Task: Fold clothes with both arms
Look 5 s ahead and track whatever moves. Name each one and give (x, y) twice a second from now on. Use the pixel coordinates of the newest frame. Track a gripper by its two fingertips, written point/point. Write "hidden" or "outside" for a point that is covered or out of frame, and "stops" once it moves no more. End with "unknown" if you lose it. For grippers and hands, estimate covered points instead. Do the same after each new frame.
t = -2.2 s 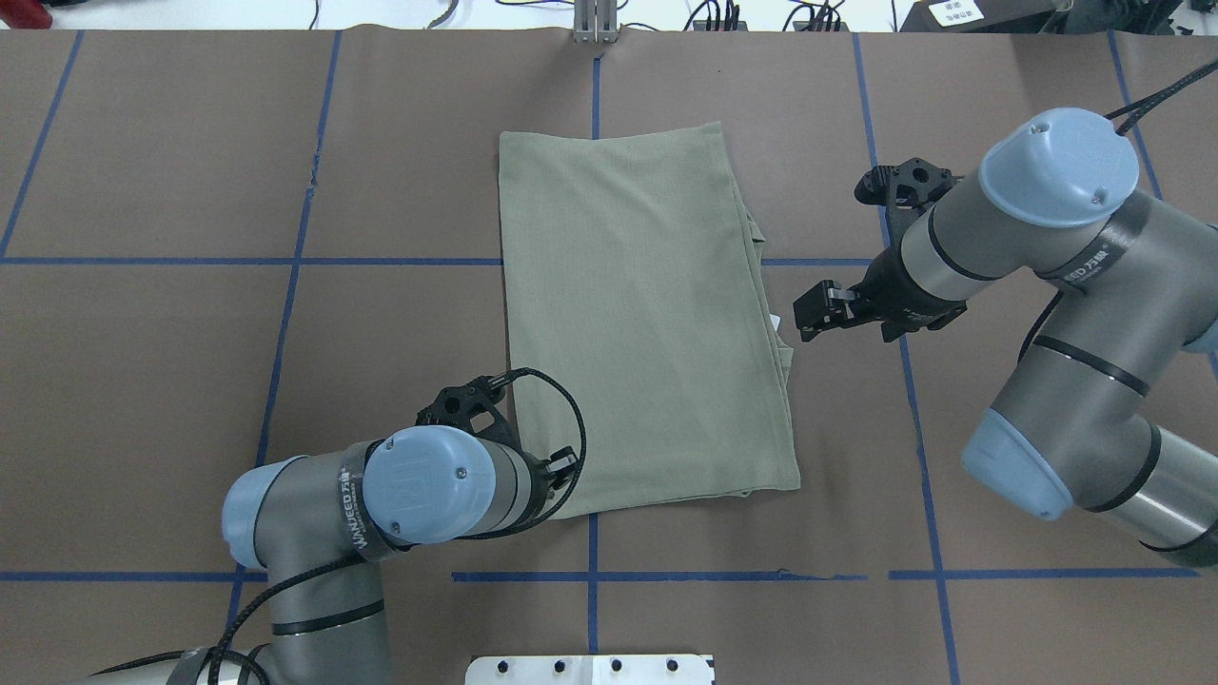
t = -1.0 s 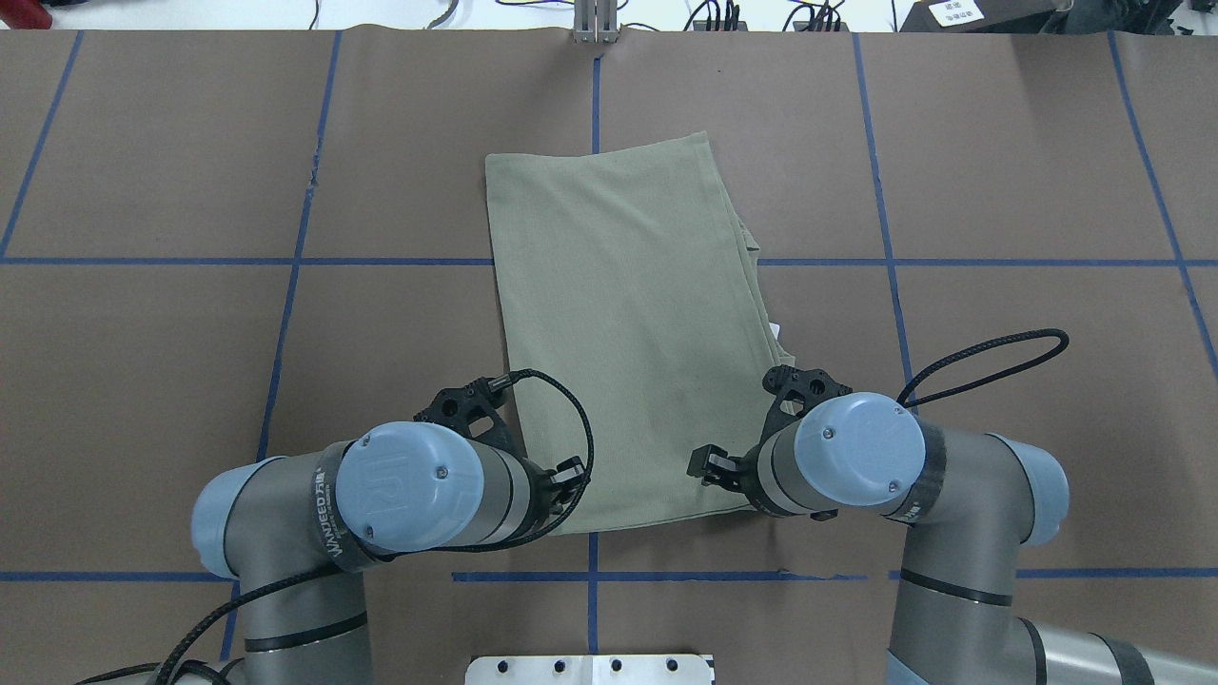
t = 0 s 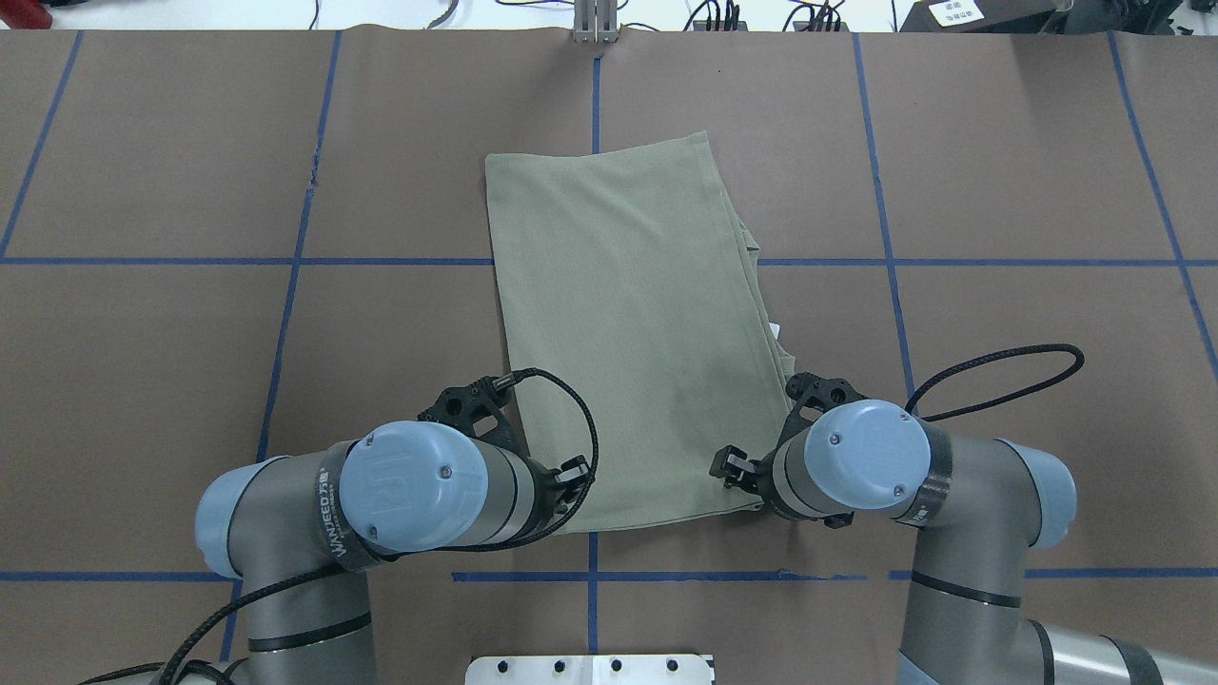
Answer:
olive green garment: (636, 337) (636, 337) (636, 337) (636, 337) (629, 405) (632, 466) (633, 426) (637, 397) (636, 385) (634, 375) (634, 373)
robot's left gripper: (558, 505)/(561, 503) (558, 504)/(561, 503) (557, 505)/(560, 503) (553, 505)/(557, 504) (534, 557)/(538, 555) (520, 632)/(524, 630) (537, 497)/(541, 495) (529, 397)/(532, 395) (525, 340)/(527, 338) (521, 302)/(530, 296) (443, 205)/(495, 174)
robot's right gripper: (729, 480)/(796, 509) (745, 489)/(777, 504) (741, 488)/(744, 489) (729, 489)/(733, 491) (719, 558)/(722, 560) (712, 630)/(716, 631) (729, 507)/(732, 508) (722, 398)/(725, 400) (707, 336)/(709, 338) (702, 304)/(708, 308) (697, 229)/(741, 258)

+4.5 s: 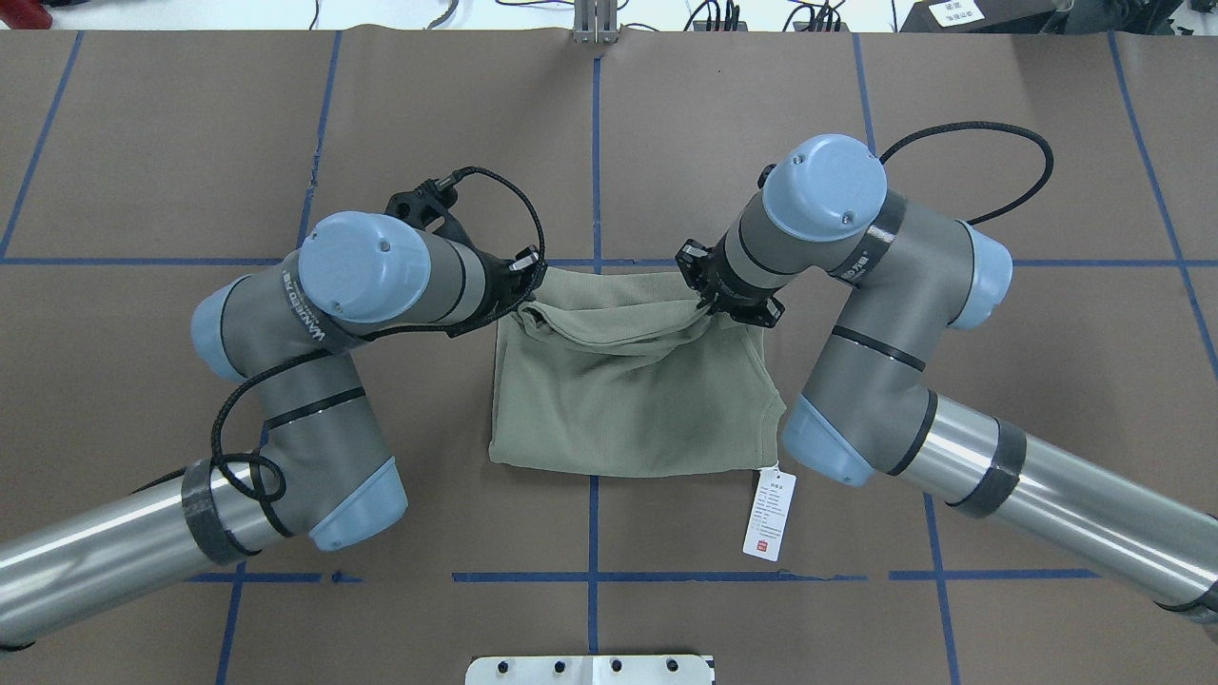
robot's left gripper: (521, 302)/(530, 296) (443, 205)/(495, 174) (345, 135)/(410, 108) (97, 81)/(176, 83) outside outside outside outside outside outside outside
robot's right gripper: (702, 304)/(708, 308) (697, 229)/(741, 258) (783, 171)/(848, 196) (998, 135)/(1070, 138) outside outside outside outside outside outside outside

